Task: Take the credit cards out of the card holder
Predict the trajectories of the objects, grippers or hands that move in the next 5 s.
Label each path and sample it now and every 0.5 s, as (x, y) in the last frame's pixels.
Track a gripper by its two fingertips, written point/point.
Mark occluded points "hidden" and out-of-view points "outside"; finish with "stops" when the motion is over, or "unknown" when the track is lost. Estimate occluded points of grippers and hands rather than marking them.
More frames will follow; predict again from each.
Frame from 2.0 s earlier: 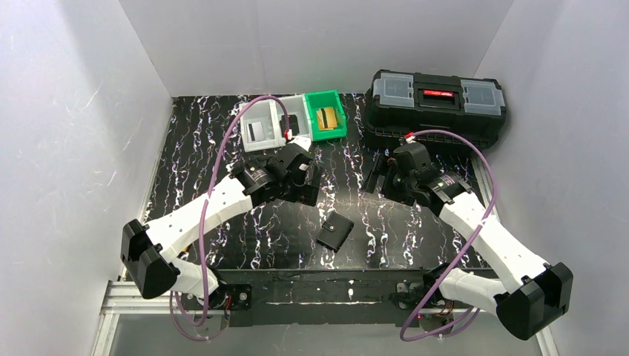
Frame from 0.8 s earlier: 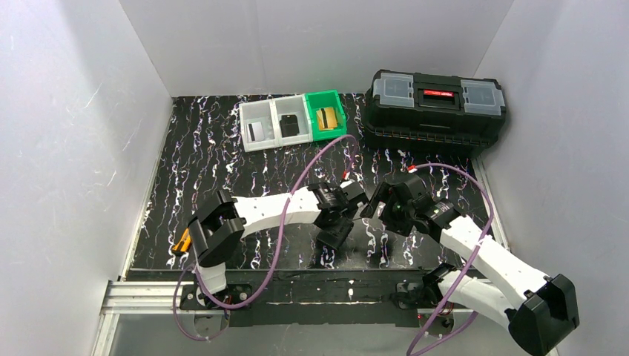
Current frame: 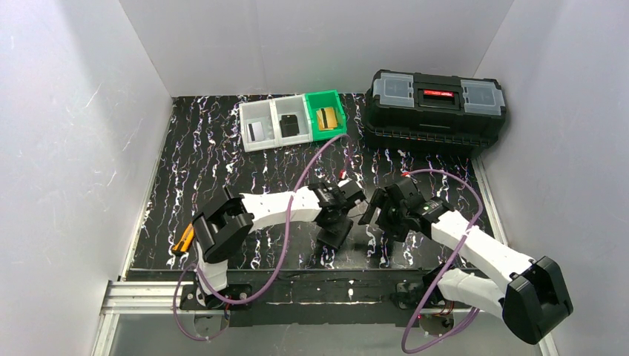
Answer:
robot's left gripper: (330, 226)/(332, 227) (331, 224)/(332, 224) (332, 224)/(333, 224) (323, 217)/(324, 217) (325, 209)/(326, 209) (326, 208)/(326, 208) (303, 218)/(303, 218) (296, 230)/(296, 230) (302, 214)/(309, 214) (313, 222)/(313, 222) (312, 226)/(312, 226)
robot's right gripper: (360, 222)/(383, 235) (351, 223)/(371, 235) (339, 228)/(351, 233) (340, 229)/(350, 233) (336, 219)/(355, 227) (342, 214)/(363, 223) (344, 219)/(360, 225) (347, 223)/(356, 226) (347, 224)/(351, 225) (347, 226)/(349, 226) (331, 230)/(333, 231)

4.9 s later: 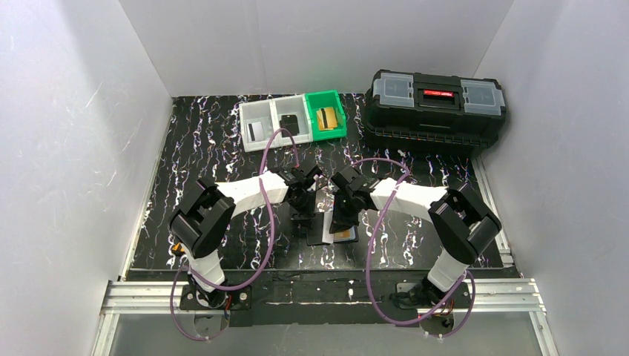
robot's left gripper: (312, 226)/(312, 226) (313, 212)/(315, 212) (324, 211)/(325, 211) (321, 218)/(321, 218) (319, 217)/(319, 217) (316, 207)/(316, 207) (323, 212)/(323, 212) (324, 217)/(324, 217) (323, 217)/(323, 217) (313, 210)/(317, 210) (304, 201)/(309, 201)
robot's right gripper: (330, 230)/(332, 231) (320, 225)/(324, 226) (319, 229)/(323, 230) (321, 219)/(329, 222) (328, 225)/(341, 229) (332, 227)/(339, 229) (327, 226)/(330, 227) (326, 222)/(335, 225) (329, 227)/(339, 230) (330, 228)/(332, 229) (309, 220)/(321, 223)

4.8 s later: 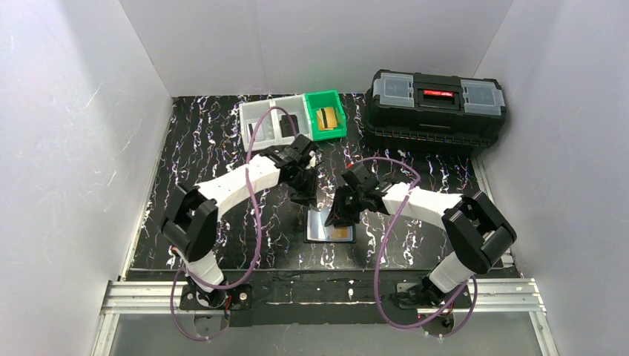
robot's left gripper: (310, 204)/(315, 204) (304, 202)/(309, 202) (308, 200)/(313, 200) (323, 212)/(327, 211) (326, 222)/(328, 222) (329, 225)/(332, 224) (329, 225)/(332, 225) (331, 227)/(332, 226) (329, 226)/(329, 226) (325, 227)/(325, 227) (323, 227)/(323, 227)
robot's right gripper: (325, 224)/(330, 226) (306, 222)/(320, 226) (308, 217)/(325, 222) (333, 224)/(346, 227) (340, 228)/(348, 230) (342, 229)/(350, 230) (345, 230)/(354, 232) (346, 231)/(349, 231) stops

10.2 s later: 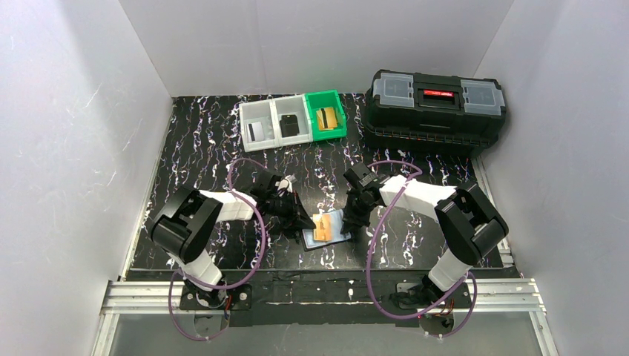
orange credit card: (322, 228) (317, 226) (314, 222) (318, 193) (324, 170) (325, 165) (326, 138) (327, 115) stops
robot's left gripper: (315, 227)/(315, 227) (310, 225)/(310, 225) (309, 219)/(309, 219) (312, 184)/(312, 184) (316, 171)/(316, 171) (307, 177)/(318, 165) (278, 186)/(300, 177) (276, 194)/(299, 186) (278, 195)/(301, 188) (280, 195)/(302, 188) (297, 208)/(321, 207)
robot's right gripper: (343, 232)/(343, 232) (343, 232)/(343, 232) (338, 224)/(350, 228) (327, 178)/(343, 190) (324, 171)/(328, 178) (326, 168)/(326, 168) (332, 124)/(332, 124) (326, 114)/(330, 116) (318, 103)/(335, 111) (324, 99)/(345, 111) (350, 151)/(373, 163)

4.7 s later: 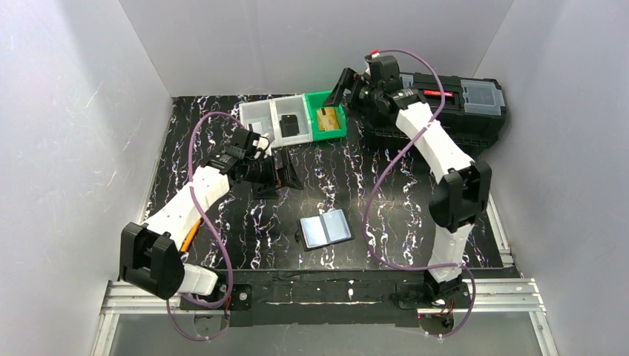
robot's left gripper: (280, 195)/(302, 188) (297, 209)/(322, 207) (320, 220)/(341, 226) (326, 228)/(340, 235) (326, 232)/(326, 232) (327, 233)/(327, 233) (328, 234)/(328, 234) (328, 234)/(328, 234) (320, 230)/(329, 232) (307, 231)/(309, 231) (308, 231)/(308, 231)
robot's right gripper: (325, 102)/(347, 113) (351, 152)/(374, 164) (379, 194)/(403, 207) (377, 201)/(401, 215) (366, 208)/(389, 221) (345, 218)/(359, 225) (333, 222)/(345, 228) (334, 227)/(339, 229) (337, 228)/(337, 228) (331, 225)/(332, 225) (317, 225)/(328, 228)

